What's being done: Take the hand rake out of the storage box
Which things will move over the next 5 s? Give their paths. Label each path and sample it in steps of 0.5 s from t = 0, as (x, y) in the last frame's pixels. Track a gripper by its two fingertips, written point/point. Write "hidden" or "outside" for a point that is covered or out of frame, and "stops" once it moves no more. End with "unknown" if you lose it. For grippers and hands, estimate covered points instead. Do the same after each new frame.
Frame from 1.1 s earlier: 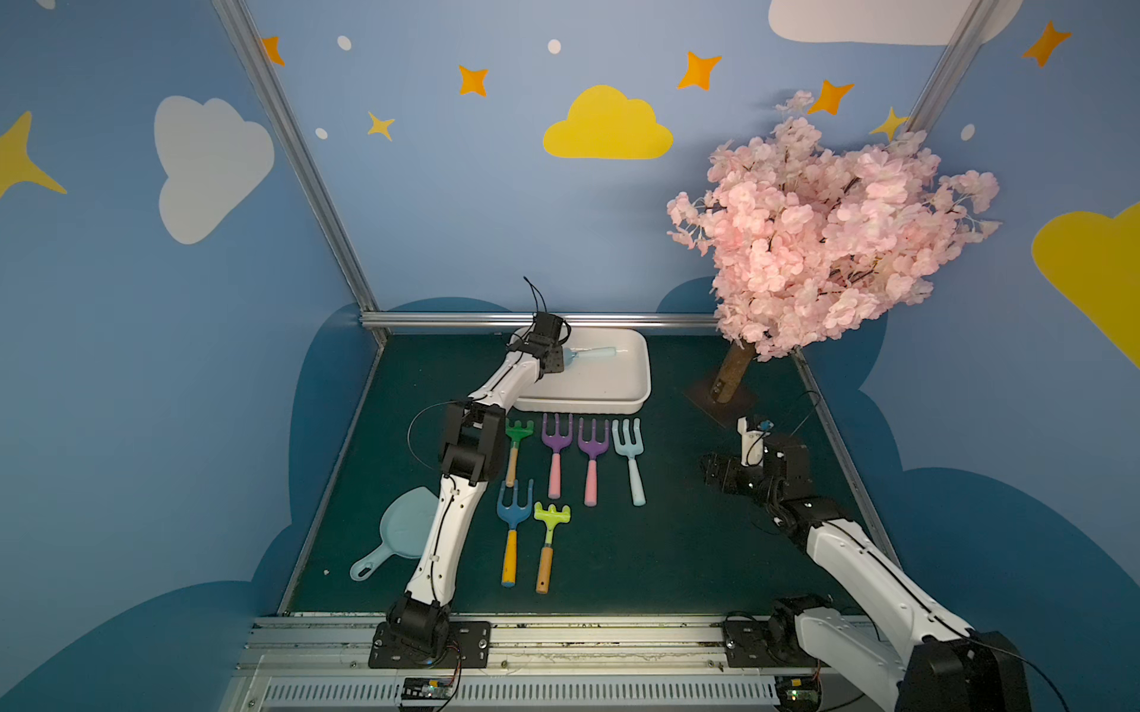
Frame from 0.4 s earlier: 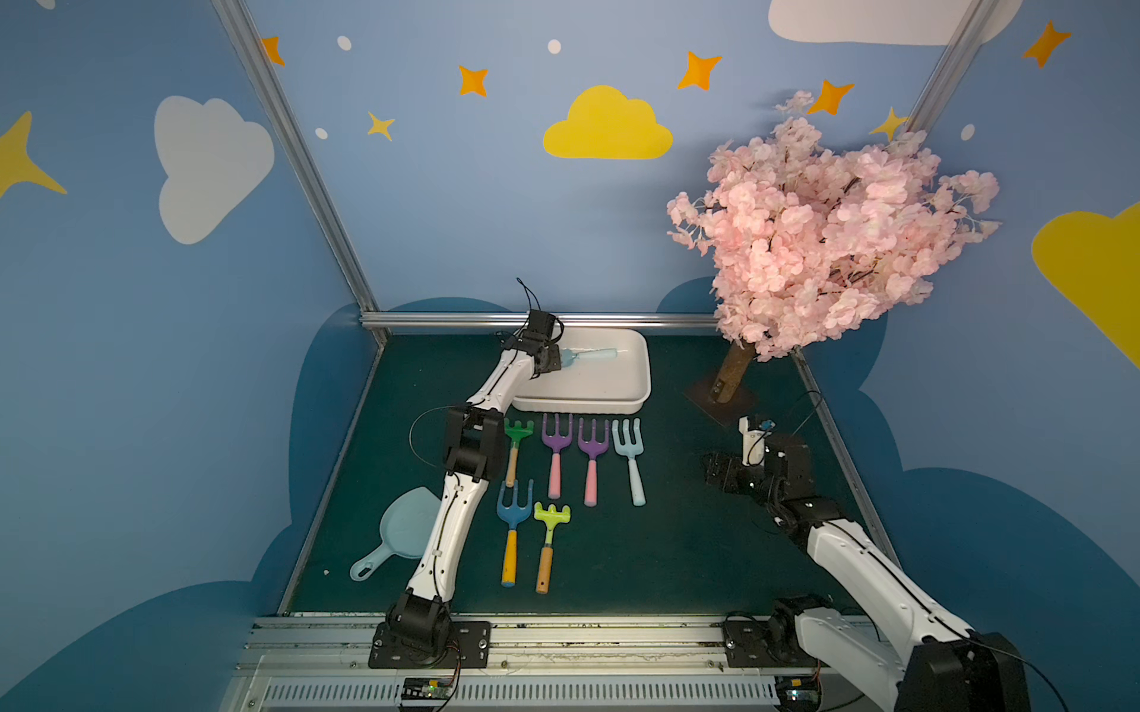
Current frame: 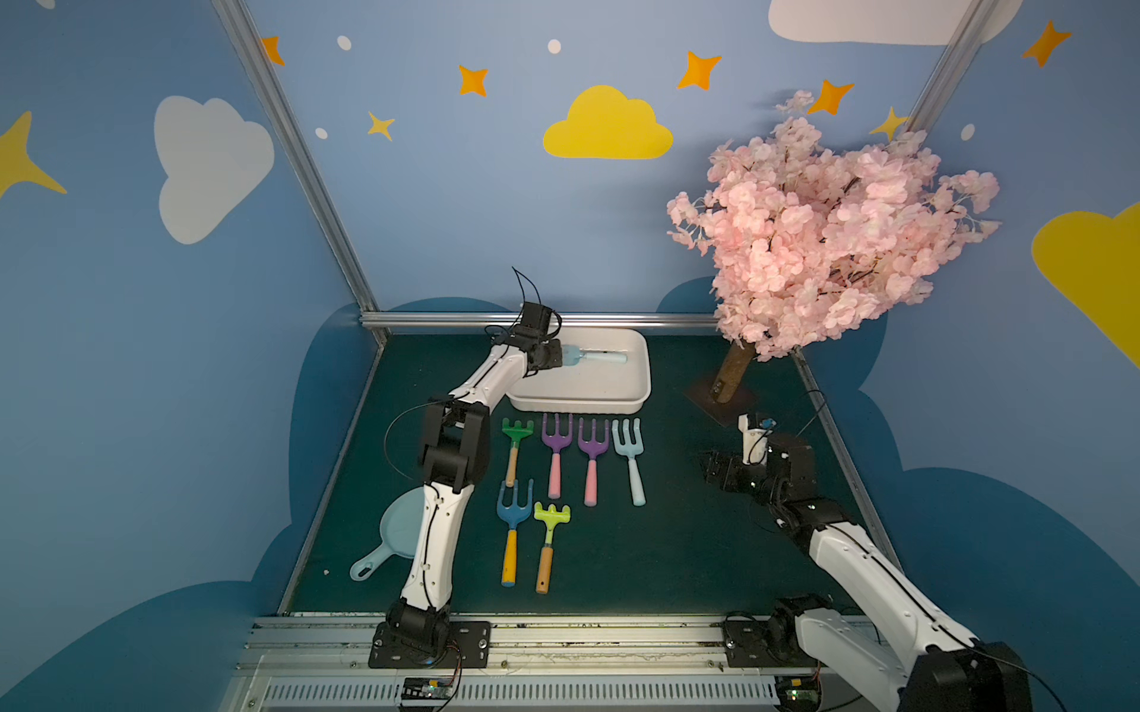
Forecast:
light blue hand rake: (590, 356) (615, 383) (680, 480) (695, 495) (695, 495) (693, 495) (688, 495) (658, 506) (590, 530) (590, 533) (591, 546)
left gripper: (563, 363)/(561, 349) (581, 384)/(583, 365) (657, 451)/(666, 434) (673, 465)/(684, 450) (666, 467)/(679, 451) (613, 477)/(623, 456) (542, 488)/(546, 463) (524, 493)/(527, 468) stops
right gripper: (702, 477)/(702, 456) (702, 478)/(702, 456) (721, 496)/(723, 473) (715, 509)/(717, 486) (703, 514)/(706, 492) (696, 527)/(707, 507) (686, 526)/(700, 516) (656, 544)/(673, 532) (582, 557)/(602, 547) (580, 562)/(602, 551) (579, 577)/(600, 564)

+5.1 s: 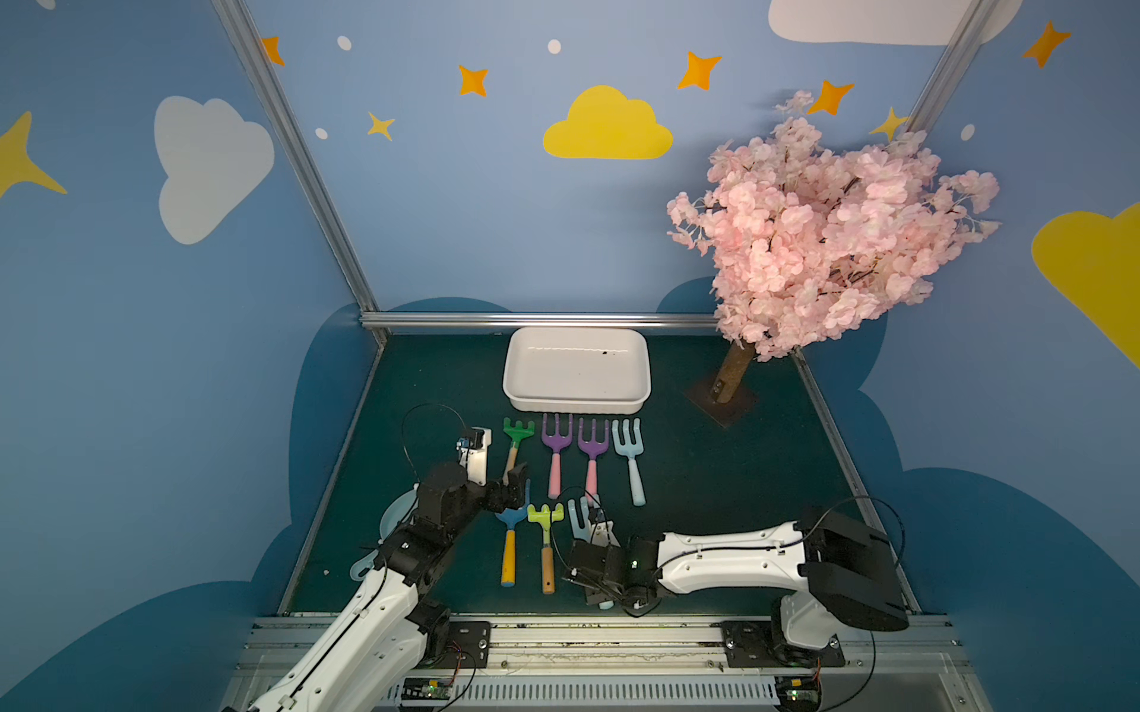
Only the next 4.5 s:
left gripper: (522, 498)/(525, 473) (522, 498)/(525, 473) (522, 498)/(525, 473) (521, 498)/(524, 473) (516, 495)/(518, 471) (500, 487)/(501, 464) (475, 483)/(475, 462) (473, 484)/(471, 463) (486, 479)/(484, 458) (484, 459)/(483, 440)
right gripper: (579, 578)/(600, 566) (578, 575)/(600, 562) (573, 568)/(594, 554) (577, 562)/(597, 545) (640, 532)/(649, 511) (704, 495)/(707, 473) (732, 471)/(736, 451) (733, 466)/(736, 446) (725, 463)/(726, 444) (723, 456)/(725, 438)

